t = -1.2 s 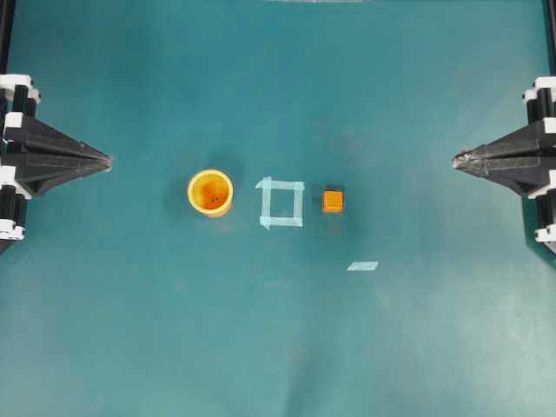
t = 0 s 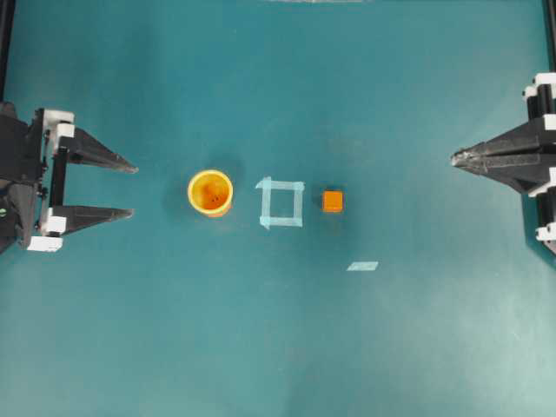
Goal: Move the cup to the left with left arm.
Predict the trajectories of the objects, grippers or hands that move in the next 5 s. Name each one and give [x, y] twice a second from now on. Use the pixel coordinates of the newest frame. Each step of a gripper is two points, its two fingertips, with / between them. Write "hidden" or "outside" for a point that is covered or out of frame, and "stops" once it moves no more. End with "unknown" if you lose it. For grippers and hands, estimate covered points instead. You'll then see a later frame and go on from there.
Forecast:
orange cup: [210, 193] [210, 193] [210, 193] [212, 192] [216, 193] [220, 194] [214, 193] [174, 194] [136, 198] [121, 202] [109, 207]
robot's left gripper: [151, 168]/[145, 221] [171, 172]/[169, 228] [205, 169]/[206, 223] [223, 169]/[224, 223] [242, 181]/[242, 235] [251, 186]/[251, 230] [244, 183]/[244, 226] [201, 184]/[200, 226] [167, 185]/[165, 228] [155, 188]/[151, 231] [144, 195]/[138, 239]

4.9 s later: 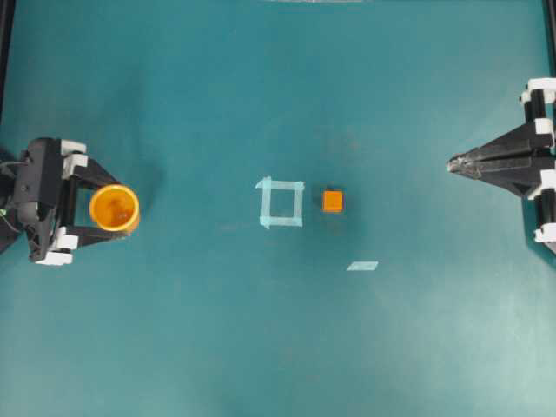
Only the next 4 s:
orange cup: [115, 208] [93, 203] [94, 195] [94, 195] [94, 192] stops
robot's left gripper: [148, 196]/[143, 239] [128, 190]/[122, 235] [129, 184]/[125, 228] [129, 184]/[125, 227] [129, 180]/[126, 223] stops

